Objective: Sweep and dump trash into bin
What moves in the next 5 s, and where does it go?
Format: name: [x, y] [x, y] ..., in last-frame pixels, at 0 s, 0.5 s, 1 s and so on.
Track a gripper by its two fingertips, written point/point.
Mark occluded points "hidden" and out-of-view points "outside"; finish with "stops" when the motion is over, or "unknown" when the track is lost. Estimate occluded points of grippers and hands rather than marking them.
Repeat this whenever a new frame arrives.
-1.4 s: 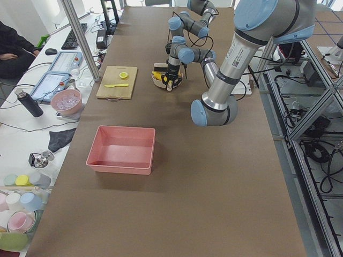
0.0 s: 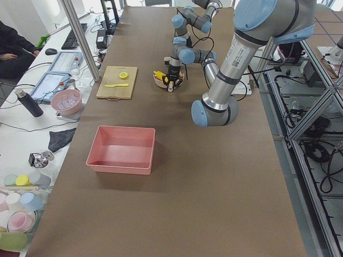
beige dustpan: [168, 81] [168, 81] [168, 81] [169, 80] [169, 79] [170, 78] [171, 77] [171, 76] [171, 76] [171, 74] [172, 72]
hand brush with black bristles: [176, 60] [177, 62] [178, 63] [178, 64] [177, 64] [175, 65] [173, 63] [171, 57] [168, 52] [167, 49] [168, 49]
yellow corn cob: [162, 76] [162, 76] [162, 76] [162, 75] [163, 74] [163, 73] [164, 72] [164, 71] [164, 70] [164, 69] [164, 67]
robot's left gripper: [167, 91]/[172, 92] [167, 91]/[172, 92] [167, 91]/[172, 91] [168, 90]/[173, 91] [169, 89]/[174, 89] [170, 89]/[175, 89] [171, 89]/[175, 90] [170, 90]/[175, 90] [171, 90]/[175, 91] [170, 90]/[175, 90] [172, 86]/[177, 86]
robot's right gripper: [193, 59]/[193, 57] [196, 61]/[196, 59] [197, 63]/[196, 61] [195, 65]/[195, 63] [194, 65]/[193, 63] [192, 65]/[192, 63] [190, 63]/[190, 61] [185, 55]/[186, 54] [185, 50]/[185, 49] stops

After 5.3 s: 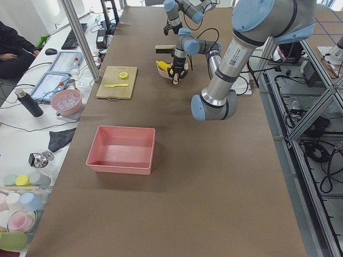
beige dustpan: [172, 71] [172, 71] [172, 72] [175, 74] stops
hand brush with black bristles: [168, 49] [169, 50] [170, 51] [172, 52] [174, 53] [176, 55] [178, 56] [180, 58] [181, 60] [181, 63] [181, 66]
yellow corn cob: [165, 66] [165, 67] [165, 67] [167, 70] [167, 70] stops
robot's right gripper: [185, 49]/[185, 47] [186, 50]/[186, 48] [187, 51]/[187, 49] [189, 52]/[189, 50] [191, 54]/[191, 52] [193, 55]/[193, 53] [197, 57]/[197, 55] [198, 57]/[197, 55] [198, 58]/[198, 56] [198, 64]/[198, 62] [198, 68]/[198, 66]

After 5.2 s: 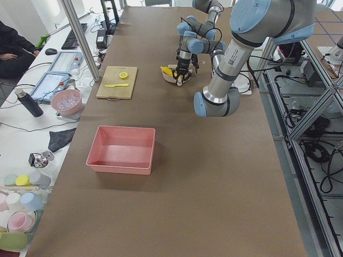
beige dustpan: [177, 76] [176, 75] [176, 75] [176, 75] [177, 75] [178, 75] [178, 74] [175, 73] [168, 67] [155, 70] [139, 80]
hand brush with black bristles: [181, 67] [181, 66] [179, 65] [177, 64] [174, 60] [172, 56] [168, 49] [162, 40] [162, 35] stops
yellow corn cob: [169, 72] [168, 71] [168, 70] [168, 70] [169, 70] [170, 69] [170, 69] [167, 67] [160, 62] [147, 66] [130, 75]
robot's left gripper: [176, 85]/[181, 86] [176, 84]/[180, 85] [176, 86]/[180, 87] [176, 87]/[180, 87] [177, 88]/[181, 89] [178, 89]/[182, 89] [178, 88]/[182, 89] [175, 87]/[179, 87] [168, 81]/[172, 81] [157, 77]/[162, 77] [141, 88]/[146, 88]
robot's right gripper: [198, 69]/[198, 67] [198, 69]/[198, 67] [196, 67]/[197, 65] [194, 65]/[195, 63] [194, 63]/[194, 61] [192, 60]/[192, 58] [186, 51]/[187, 49] [181, 42]/[181, 40] [181, 36]/[181, 34] stops

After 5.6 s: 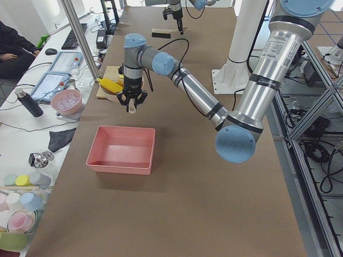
beige dustpan: [121, 92] [120, 118] [119, 144] [118, 158] [115, 162] [116, 163] [117, 164] [111, 152] [108, 139] [121, 116] [134, 93]
yellow corn cob: [111, 86] [110, 111] [108, 136] [107, 150] [106, 155] [117, 151] [129, 147] [129, 156] [130, 164] stops
orange-brown potato: hidden hidden [135, 144] [134, 147] [132, 152] [135, 147] [137, 141] [141, 143] [144, 145] stops
robot's left gripper: [128, 111]/[134, 110] [123, 144]/[130, 143] [122, 176]/[130, 174] [121, 185]/[129, 184] [116, 189]/[125, 189] [114, 186]/[122, 186] [112, 185]/[121, 185] [107, 181]/[116, 181] [99, 152]/[108, 153] [111, 116]/[119, 116] [133, 102]/[139, 102]

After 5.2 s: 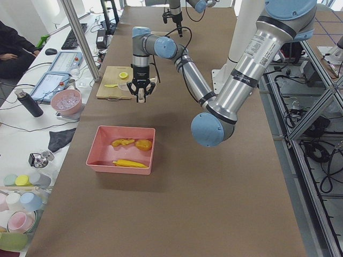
beige dustpan: [138, 86] [146, 92] [154, 97] [156, 99] [158, 101] [160, 103] stops
robot's left gripper: [139, 102]/[145, 102] [151, 105]/[156, 105] [150, 112]/[155, 112] [152, 114]/[158, 114] [155, 115]/[160, 115] [155, 114]/[165, 114] [149, 109]/[164, 109] [140, 104]/[154, 100] [135, 105]/[146, 98] [135, 110]/[144, 101] [135, 111]/[144, 102]
robot's right gripper: [182, 37]/[181, 35] [182, 38]/[181, 36] [181, 38]/[181, 36] [181, 38]/[181, 36] [181, 38]/[181, 36] [181, 38]/[181, 36] [180, 37]/[180, 35] [177, 35]/[177, 33] [175, 32]/[174, 30] stops

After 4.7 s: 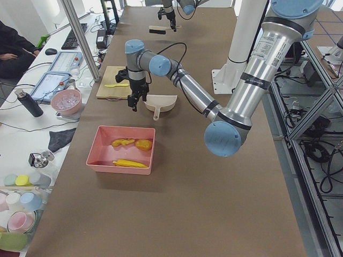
hand brush with black bristles: [160, 29] [161, 30] [162, 31] [164, 32] [165, 34] stops
robot's left gripper: [135, 111]/[144, 102] [135, 111]/[144, 102] [135, 111]/[144, 102] [135, 111]/[144, 102] [135, 111]/[144, 102] [134, 112]/[143, 102] [132, 116]/[140, 106] [125, 150]/[132, 134] [132, 190]/[139, 170] [133, 195]/[138, 175] [132, 194]/[137, 173]
robot's right gripper: [176, 32]/[176, 30] [176, 33]/[176, 31] [177, 33]/[177, 31] [178, 33]/[178, 31] [176, 31]/[176, 26] [173, 23]/[174, 18] [166, 12]/[166, 7] [164, 7]/[164, 2] [164, 5]/[164, 1] [163, 4]/outside [164, 2]/outside

